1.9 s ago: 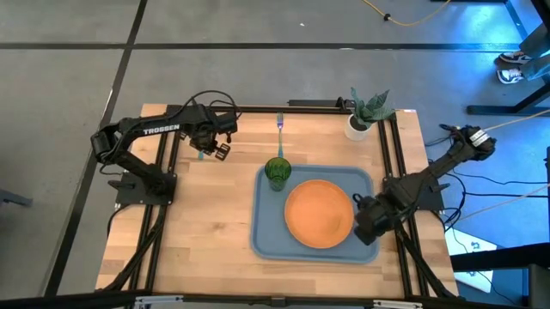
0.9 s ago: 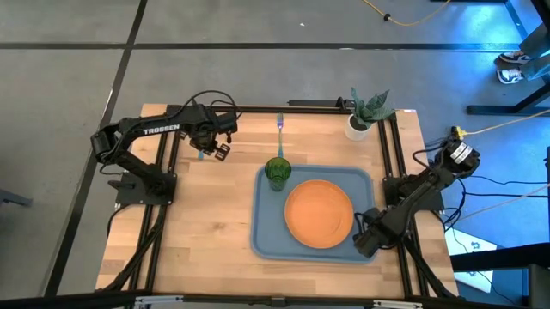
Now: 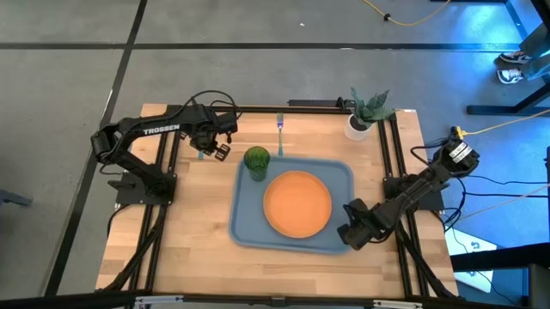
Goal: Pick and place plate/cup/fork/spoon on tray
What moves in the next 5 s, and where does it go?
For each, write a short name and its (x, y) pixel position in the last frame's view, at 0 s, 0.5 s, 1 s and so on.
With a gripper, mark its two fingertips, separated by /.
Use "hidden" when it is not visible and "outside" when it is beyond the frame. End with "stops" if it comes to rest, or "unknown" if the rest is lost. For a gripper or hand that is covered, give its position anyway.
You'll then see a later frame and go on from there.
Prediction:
blue tray: (291, 204) (286, 202) (283, 199) stops
orange plate: (297, 203) (292, 201) (288, 199) (284, 197) stops
green cup: (257, 163) (251, 161) (246, 159) (242, 158) stops
robot's left gripper: (204, 149)/(207, 151) (204, 149)/(207, 151) (204, 149)/(206, 150) (202, 149)/(205, 151) (196, 142)/(199, 143) (195, 137)/(198, 137) (198, 133)/(201, 134) stops
robot's right gripper: (356, 226)/(357, 226) (350, 216)/(351, 216) (345, 211)/(346, 210) (348, 217)/(348, 216) (355, 207)/(356, 206) (348, 204)/(349, 204) (335, 184)/(336, 183) (294, 141)/(295, 140) (288, 125)/(289, 124) (282, 127)/(282, 127) (282, 130)/(283, 129)

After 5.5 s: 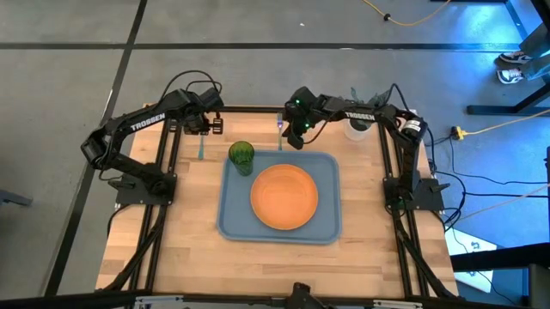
robot's right gripper: (283, 136)/(283, 136) (286, 123)/(286, 123) (288, 117)/(288, 117) (288, 117)/(288, 117) (288, 117)/(288, 117) (289, 115)/(289, 115) (289, 115)/(289, 115) (290, 116)/(290, 115) stops

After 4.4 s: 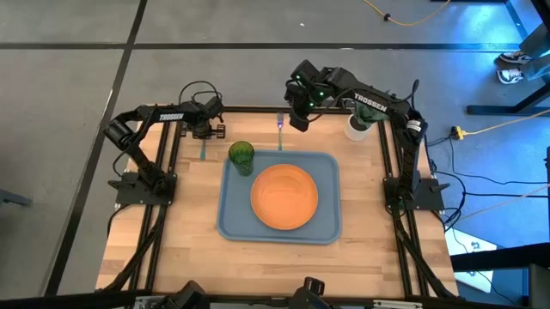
spoon with teal handle: (205, 139) (201, 144) (198, 148) (198, 160) (201, 178) (207, 197) (221, 204) (224, 204) (226, 204) stops
robot's left gripper: (205, 138)/(205, 138) (202, 140)/(202, 140) (200, 143)/(200, 143) (200, 155)/(200, 155) (203, 181)/(203, 181) (209, 198)/(209, 198) (226, 206)/(226, 206) (228, 207)/(228, 207) stops
robot's right gripper: (291, 116)/(291, 116) (294, 115)/(294, 115) (297, 117)/(297, 117) (304, 118)/(304, 118) (297, 135)/(297, 135) (285, 164)/(285, 163) (272, 183)/(272, 181) (272, 187)/(271, 184) (263, 195)/(260, 191) (258, 195)/(255, 191) (256, 197)/(253, 193)

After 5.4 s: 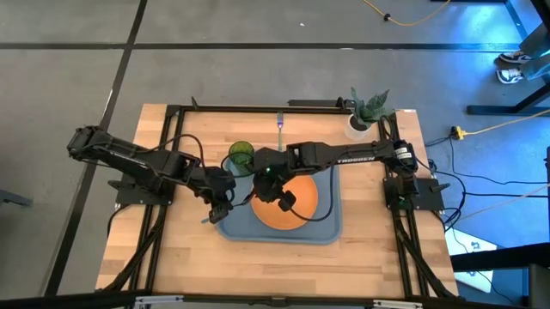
spoon with teal handle: (229, 207) (229, 207) (229, 207) (229, 205) (233, 201) (246, 200) (260, 202) (271, 206) (295, 224) (307, 215) (327, 189)
robot's left gripper: (233, 209)/(233, 209) (233, 209)/(233, 209) (233, 209)/(233, 209) (235, 203)/(236, 206) (234, 203)/(234, 206) (231, 200)/(231, 203) (229, 191)/(229, 193) (228, 186)/(229, 188) (230, 183)/(231, 186) (233, 181)/(234, 184) (233, 180)/(234, 182)
robot's right gripper: (256, 196)/(253, 193) (255, 192)/(253, 189) (255, 194)/(255, 194) (255, 194)/(255, 194) (261, 194)/(261, 194) (270, 193)/(270, 193) (287, 196)/(287, 196) (296, 199)/(296, 199) (321, 214)/(321, 214) (337, 213)/(337, 212) (337, 192)/(337, 192)

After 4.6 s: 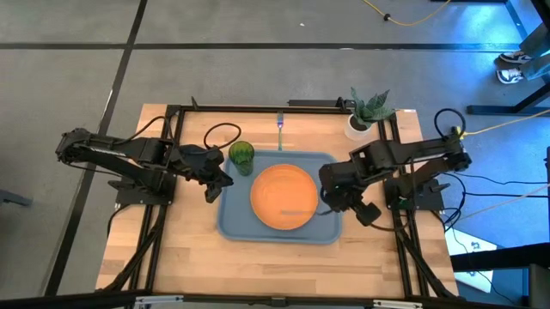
spoon with teal handle: (309, 212) (332, 183) (333, 174) (333, 169) hidden hidden (313, 185) (305, 186) (295, 189) (290, 189) (285, 189)
robot's left gripper: (233, 181)/(234, 184) (233, 180)/(234, 182) (233, 180)/(234, 183) (233, 180)/(234, 183) (235, 169)/(234, 172) (235, 154)/(234, 157) (234, 151)/(234, 155) (234, 151)/(234, 154) (234, 153)/(234, 156) (237, 168)/(237, 171) (252, 178)/(251, 182)
robot's right gripper: (338, 208)/(338, 208) (336, 189)/(336, 189) (333, 179)/(333, 179) (330, 181)/(330, 181) (328, 190)/(328, 190) (328, 194)/(328, 194) (323, 191)/(323, 191) (317, 196)/(317, 196) (314, 202)/(314, 202) (313, 199)/(313, 199) (307, 196)/(307, 196)

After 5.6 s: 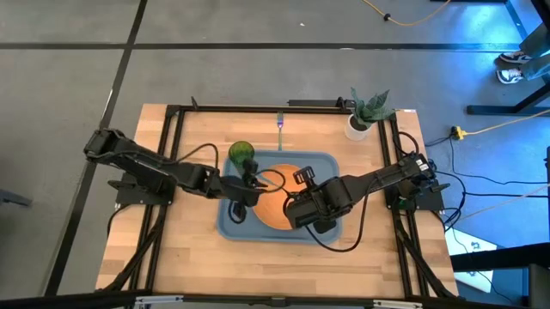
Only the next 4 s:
spoon with teal handle: (280, 189) (279, 190) (278, 191) (278, 191) (277, 191) (275, 191) (267, 180) (269, 174) (278, 182)
robot's left gripper: (268, 187)/(267, 190) (271, 188)/(271, 191) (272, 186)/(271, 189) (272, 185)/(272, 188) (273, 187)/(273, 188) (269, 187)/(269, 187) (266, 178)/(266, 178) (254, 164)/(254, 164) (263, 184)/(263, 184)
robot's right gripper: (305, 197)/(305, 197) (305, 200)/(305, 200) (304, 200)/(304, 200) (303, 200)/(303, 200) (305, 203)/(304, 202) (305, 198)/(303, 193) (320, 185)/(319, 180) (336, 181)/(336, 176) (351, 177)/(350, 171)

